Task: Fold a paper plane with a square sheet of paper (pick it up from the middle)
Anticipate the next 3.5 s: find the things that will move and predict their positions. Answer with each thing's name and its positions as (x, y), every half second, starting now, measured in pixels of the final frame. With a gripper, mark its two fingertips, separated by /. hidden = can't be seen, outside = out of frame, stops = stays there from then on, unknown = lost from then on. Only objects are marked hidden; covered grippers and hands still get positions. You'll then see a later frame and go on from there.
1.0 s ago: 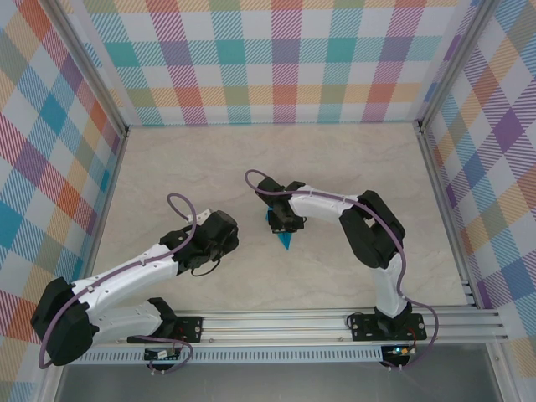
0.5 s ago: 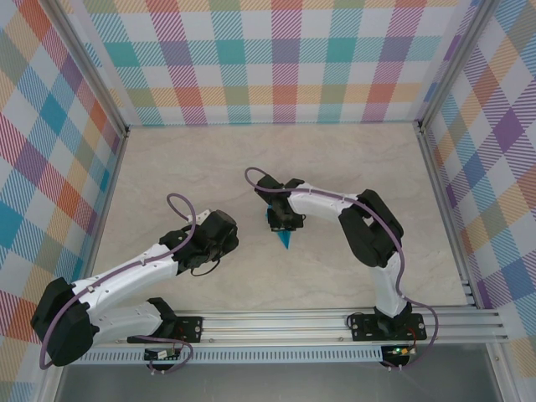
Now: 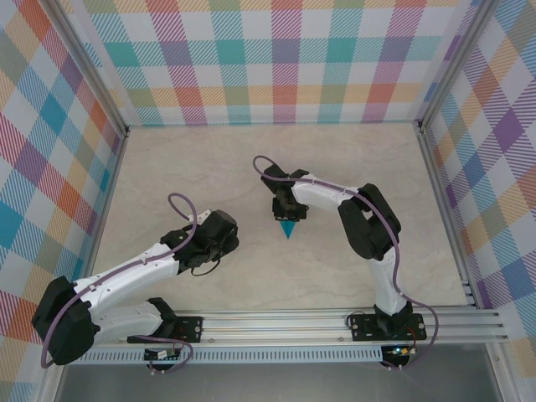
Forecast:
robot's left gripper: (222, 244)/(231, 238) (222, 244)/(231, 239) (222, 245)/(231, 241) (224, 241)/(233, 237) (188, 231)/(218, 221) (142, 219)/(171, 205) (153, 214)/(182, 204) (164, 205)/(192, 200)
robot's right gripper: (286, 218)/(290, 218) (284, 219)/(290, 219) (282, 218)/(290, 219) (277, 197)/(297, 198) (353, 192)/(387, 200) (360, 213)/(390, 216) (357, 194)/(385, 196) (354, 195)/(381, 195)

